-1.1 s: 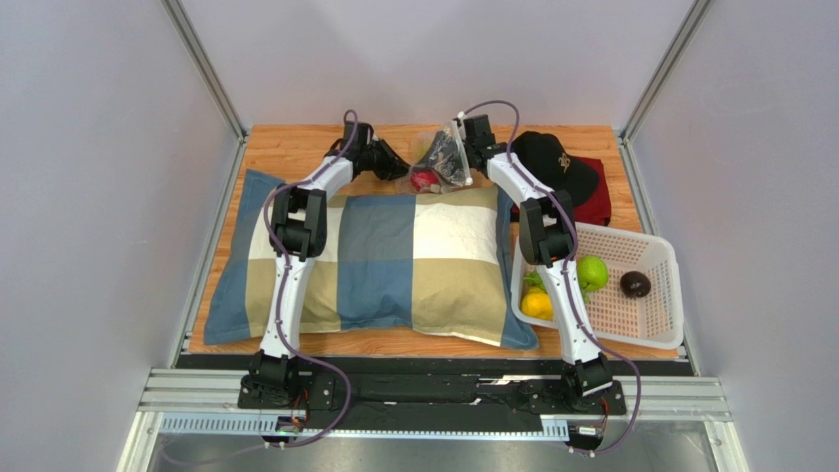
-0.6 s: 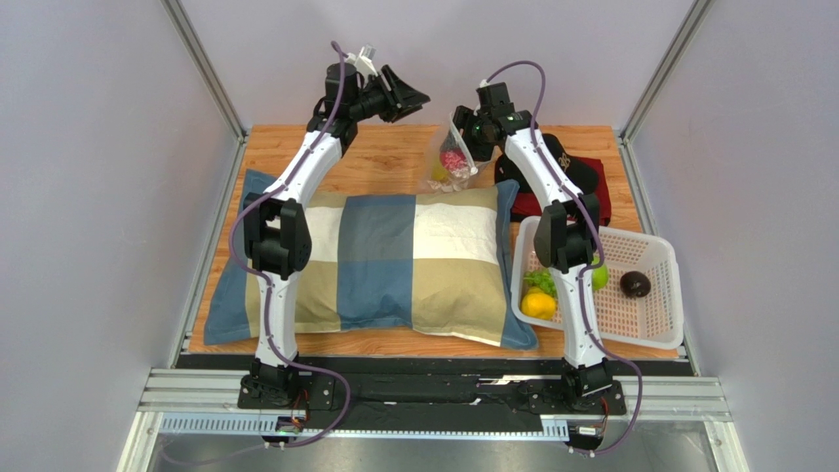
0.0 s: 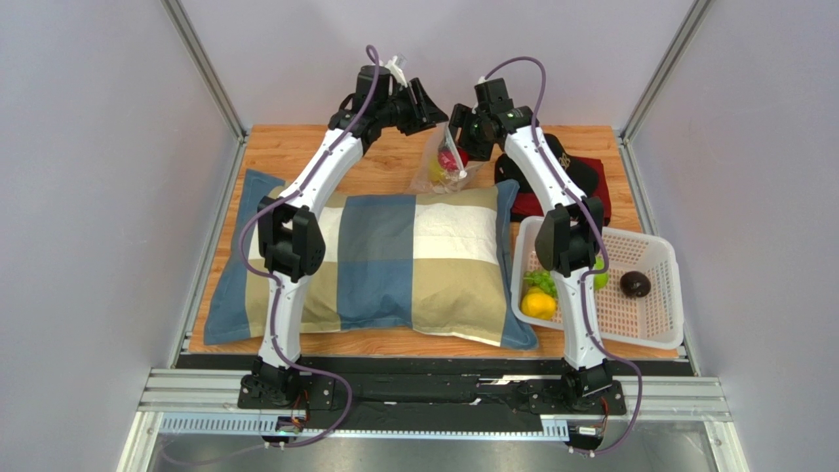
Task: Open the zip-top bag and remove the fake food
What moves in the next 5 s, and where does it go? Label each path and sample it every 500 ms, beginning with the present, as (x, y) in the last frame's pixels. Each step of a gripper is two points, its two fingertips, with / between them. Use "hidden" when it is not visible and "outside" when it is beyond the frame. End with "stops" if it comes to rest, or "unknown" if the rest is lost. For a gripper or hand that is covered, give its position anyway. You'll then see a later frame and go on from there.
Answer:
red fake apple: (451, 159) (453, 160) (458, 160) (486, 175) (539, 232) (575, 310) (590, 313) stops
robot's left gripper: (436, 123)/(446, 117) (440, 133)/(451, 125) (449, 133)/(450, 132) (448, 133)/(448, 133) (448, 128)/(448, 128) (449, 128)/(449, 128) (449, 136)/(449, 136) (448, 137)/(448, 137) (419, 119)/(420, 119) (423, 140)/(423, 140) (426, 150)/(426, 150)
robot's right gripper: (442, 150)/(464, 158) (441, 152)/(463, 160) (443, 151)/(465, 160) (460, 152)/(484, 161) (554, 235)/(584, 246) (561, 258)/(602, 274) (475, 154)/(487, 158) (450, 156)/(450, 156) (438, 163)/(439, 164) (428, 155)/(447, 164) (428, 158)/(449, 170)

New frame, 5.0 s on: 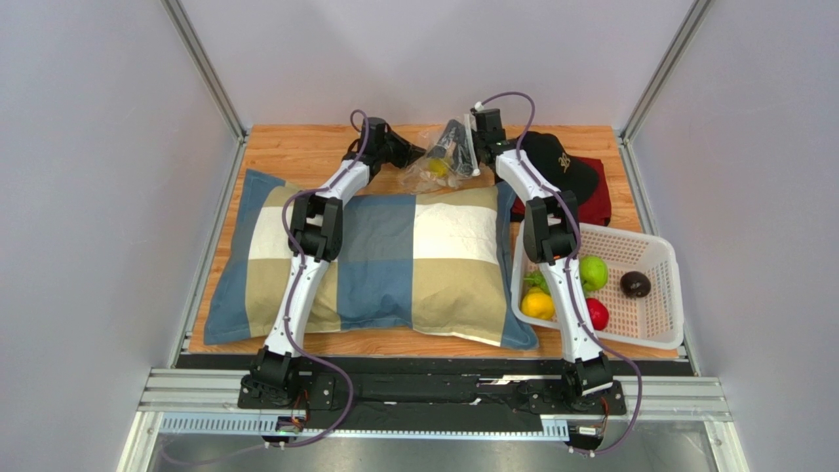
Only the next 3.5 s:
yellow fake starfruit: (438, 165) (442, 169) (444, 170) (459, 160) (474, 133) (487, 167) (552, 227) (583, 282)
robot's left gripper: (426, 152)/(426, 152) (429, 162)/(429, 162) (429, 162)/(429, 162) (418, 139)/(422, 133) (427, 147)/(430, 143) (428, 139)/(431, 134) (427, 127)/(432, 121) (443, 183)/(451, 180)
robot's right gripper: (429, 157)/(450, 169) (429, 156)/(448, 167) (439, 164)/(447, 167) (456, 146)/(465, 155) (470, 118)/(478, 130) (481, 153)/(494, 162) (553, 234)/(571, 242) (573, 274)/(601, 285)

